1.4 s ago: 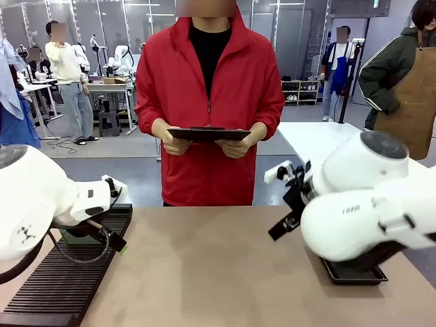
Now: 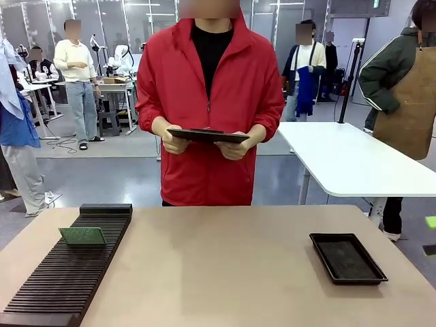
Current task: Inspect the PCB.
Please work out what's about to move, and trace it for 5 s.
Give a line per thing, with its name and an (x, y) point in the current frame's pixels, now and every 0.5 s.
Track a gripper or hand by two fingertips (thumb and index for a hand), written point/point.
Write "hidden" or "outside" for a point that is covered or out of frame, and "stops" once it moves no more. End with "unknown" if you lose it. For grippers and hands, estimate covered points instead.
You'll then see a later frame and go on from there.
robot's left gripper: outside outside outside outside outside (19, 238)/(16, 219) (29, 238)/(25, 219) (27, 241)/(26, 218) (41, 235)/(48, 208) (52, 234)/(62, 209) (60, 244)/(69, 219)
robot's right gripper: (422, 250)/(425, 224) outside stops

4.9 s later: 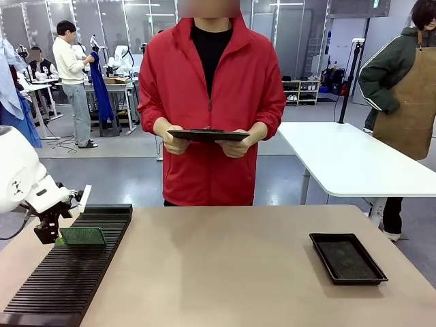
green circuit board: (82, 236) (82, 236) (84, 235) (84, 235) (85, 224) (85, 213) (110, 200) (123, 206) (124, 193) (125, 180) (130, 168)
robot's left gripper: (59, 243)/(68, 218) (66, 235)/(67, 232) (67, 237)/(68, 234) (66, 238)/(67, 237) (64, 228)/(64, 227) (69, 223)/(69, 222) (103, 222)/(103, 221) (115, 227)/(115, 227) (116, 224)/(116, 224) (118, 197)/(119, 198) (128, 172)/(128, 173)

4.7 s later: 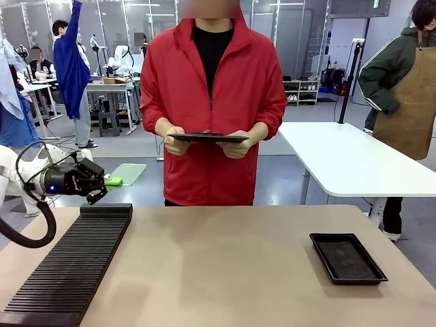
green circuit board: (126, 174) (132, 167) (135, 167) (135, 168) (135, 168) (135, 168) (135, 168) (135, 168) (136, 167) (139, 164) (143, 156)
black clipboard with paper: (208, 138) (210, 139) (212, 139) (218, 139) (227, 141) (233, 143) (228, 141) (226, 142) (227, 147) (226, 150) (225, 152)
red pen: (206, 131) (208, 133) (210, 132) (215, 134) (222, 137) (226, 138) (221, 137) (218, 138) (218, 143) (217, 147) (217, 150)
hand on the left: (183, 130)/(191, 143) (184, 131)/(193, 143) (184, 132)/(194, 144) (173, 139)/(183, 149) (155, 150)/(166, 159) (136, 160)/(147, 168) (126, 161)/(133, 173) (133, 161)/(131, 172) (135, 161)/(133, 170) (139, 158)/(137, 167) (144, 149)/(141, 159)
hand on the right: (232, 133)/(217, 143) (232, 133)/(219, 143) (233, 133)/(220, 143) (237, 134)/(225, 144) (242, 136)/(233, 145) (245, 138)/(238, 146) (238, 136)/(231, 144) (233, 136)/(228, 145) (236, 140)/(233, 151) (239, 142)/(238, 154) (239, 144)/(239, 156)
robot's left gripper: (122, 184)/(122, 185) (131, 172)/(131, 173) (134, 172)/(134, 173) (134, 172)/(134, 173) (134, 172)/(134, 173) (134, 172)/(134, 173) (134, 172)/(134, 173) (134, 172)/(134, 173) (132, 165)/(133, 181) (128, 160)/(131, 184) (125, 157)/(129, 186)

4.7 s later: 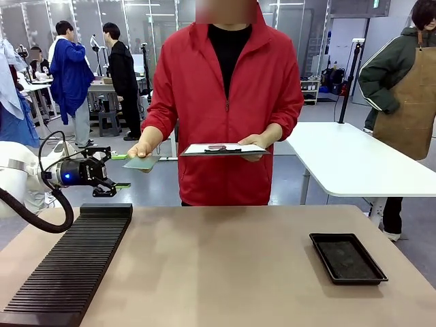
green circuit board: (142, 162) (144, 153) (168, 117) (200, 113) (213, 117) (217, 113) (219, 112) (219, 111) (219, 107) (219, 114) (212, 121)
black clipboard with paper: (225, 149) (224, 154) (221, 153) (217, 149) (215, 148) (217, 147) (219, 146) (221, 144) (223, 143) (229, 142) (231, 144)
red pen: (217, 147) (217, 152) (213, 151) (211, 146) (209, 145) (211, 144) (213, 142) (215, 141) (217, 139) (223, 138) (224, 141)
hand on the left: (141, 156)/(139, 165) (146, 145)/(142, 155) (159, 112)/(171, 123) (184, 114)/(189, 122) (196, 121)/(199, 115) (204, 117)/(201, 110) (208, 117)/(203, 110) (207, 114)/(209, 114) (205, 108)/(217, 117) (206, 111)/(219, 119) (205, 118)/(213, 124)
robot's left gripper: (127, 159)/(130, 185) (125, 157)/(129, 186) (125, 157)/(129, 186) (125, 157)/(129, 186) (119, 157)/(122, 187) (11, 164)/(23, 202) outside outside outside stops

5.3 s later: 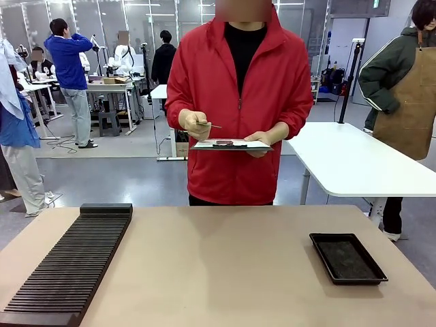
green circuit board: (208, 125) (214, 123) (240, 112) (279, 130) (296, 141) (291, 147) (292, 149) (291, 154) (287, 154) stops
black clipboard with paper: (232, 145) (234, 145) (238, 149) (243, 152) stops
red pen: (225, 142) (228, 142) (230, 146) (234, 150) (235, 152) (233, 153) (234, 152) (233, 154) stops
hand on the left: (204, 122)/(209, 127) (207, 119)/(213, 125) (232, 110)/(236, 117) (268, 125)/(267, 134) (282, 136)/(279, 146) (280, 142)/(275, 153) (280, 145)/(277, 155) (279, 148)/(276, 159) (275, 149)/(273, 161) stops
hand on the right: (245, 139)/(245, 150) (249, 140)/(249, 151) (252, 143)/(251, 154) (253, 146)/(249, 158) (255, 147)/(249, 159) (259, 147)/(254, 159) stops
robot's right gripper: outside outside outside outside (421, 245)/(430, 207) (371, 205)/(377, 162) (333, 178)/(336, 133) (299, 173)/(301, 130) (286, 169)/(287, 140) (282, 159)/(282, 152) (282, 156)/(282, 155)

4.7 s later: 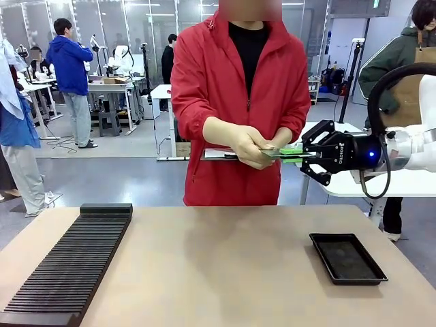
green circuit board: (287, 153) (287, 153) (287, 153) (287, 153) (287, 153) (287, 153) (288, 154) (289, 154) (315, 174) (345, 208) (351, 223)
black clipboard with paper: (244, 155) (245, 154) (245, 154) (244, 155) (241, 156) (233, 157) (235, 155) (238, 152) (239, 148) (230, 143) (228, 148)
red pen: (230, 153) (231, 153) (231, 153) (229, 153) (224, 154) (218, 155) (222, 152) (227, 150) (231, 145) (227, 134) (228, 132)
hand on the left: (273, 146)/(272, 159) (274, 146)/(272, 159) (274, 146)/(272, 159) (275, 146)/(272, 159) (271, 143)/(272, 161) (254, 132)/(271, 164) (242, 137)/(254, 153) (229, 142)/(237, 143) (227, 144)/(234, 140) (225, 138)/(234, 134) (233, 134)/(236, 129)
hand on the right: (261, 146)/(255, 159) (260, 146)/(255, 159) (260, 146)/(255, 159) (259, 146)/(254, 160) (254, 147)/(250, 160) (244, 147)/(244, 160) (246, 146)/(246, 159) (248, 144)/(249, 157) (250, 142)/(250, 154) (257, 138)/(243, 148) (247, 142)/(243, 153)
robot's right gripper: (282, 156)/(282, 155) (282, 156)/(282, 155) (282, 156)/(282, 155) (282, 156)/(282, 155) (282, 156)/(282, 155) (282, 156)/(282, 155) (282, 156)/(282, 155) (282, 156)/(282, 155) (316, 183)/(316, 182) (348, 223)/(348, 222) (354, 243)/(353, 243)

